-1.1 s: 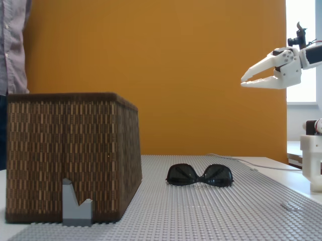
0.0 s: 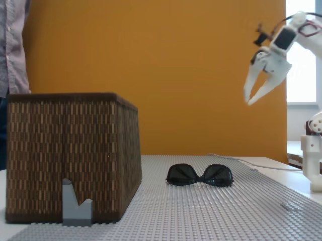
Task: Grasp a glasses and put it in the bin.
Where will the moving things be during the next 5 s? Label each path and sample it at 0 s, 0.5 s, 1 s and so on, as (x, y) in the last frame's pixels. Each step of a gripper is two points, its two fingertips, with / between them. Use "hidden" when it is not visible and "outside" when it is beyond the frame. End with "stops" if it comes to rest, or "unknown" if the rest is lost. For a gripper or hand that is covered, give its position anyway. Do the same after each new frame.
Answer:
black sunglasses: (200, 175) (200, 175) (200, 175) (200, 175) (201, 176) (199, 176) (195, 176) (190, 175) (179, 167) (169, 123) (150, 107)
gripper: (247, 104)/(247, 104) (241, 124)/(241, 124) (230, 147)/(229, 147) (230, 163)/(221, 159) (232, 172)/(221, 169) (226, 176)/(226, 176) (226, 173)/(215, 171) (219, 181)/(210, 180) (202, 167)/(202, 167) (186, 112)/(186, 112) (162, 78)/(162, 78)

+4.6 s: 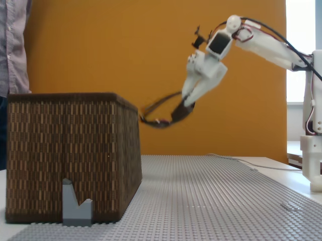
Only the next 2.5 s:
black sunglasses: (168, 112) (145, 106) (123, 100) (109, 96) hidden hidden
gripper: (183, 102)/(183, 102) (161, 86)/(161, 86) (143, 98)/(143, 98) (119, 85)/(115, 75) (149, 70)/(145, 64) (210, 50)/(210, 50)

